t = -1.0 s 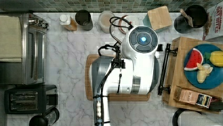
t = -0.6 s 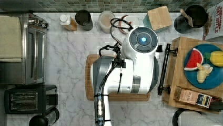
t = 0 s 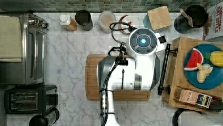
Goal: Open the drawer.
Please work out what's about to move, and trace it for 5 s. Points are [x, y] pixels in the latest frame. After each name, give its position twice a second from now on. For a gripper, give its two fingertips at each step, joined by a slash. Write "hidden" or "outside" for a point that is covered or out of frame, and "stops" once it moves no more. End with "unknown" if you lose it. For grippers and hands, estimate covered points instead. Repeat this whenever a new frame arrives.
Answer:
wooden drawer with black handle: [191, 73] [191, 73] [191, 73] [191, 73] [191, 73] [191, 73] [191, 73] [191, 73] [191, 73] [189, 73] [177, 71]
gripper: [144, 58]/[128, 51] [159, 63]/[142, 59] [177, 67]/[160, 63] [177, 67]/[161, 63] [175, 64]/[159, 61] [174, 62]/[158, 58] [170, 67]/[155, 63] [168, 69]/[153, 66] [167, 71]/[153, 68] [166, 71]/[152, 66] [152, 68]/[139, 62]

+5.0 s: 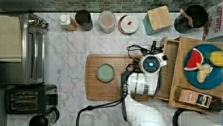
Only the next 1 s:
wooden drawer with black handle: [177, 71] [158, 68] [154, 67]
gripper: [152, 68]/[139, 62] [132, 65]/[118, 62] [130, 65]/[117, 60]

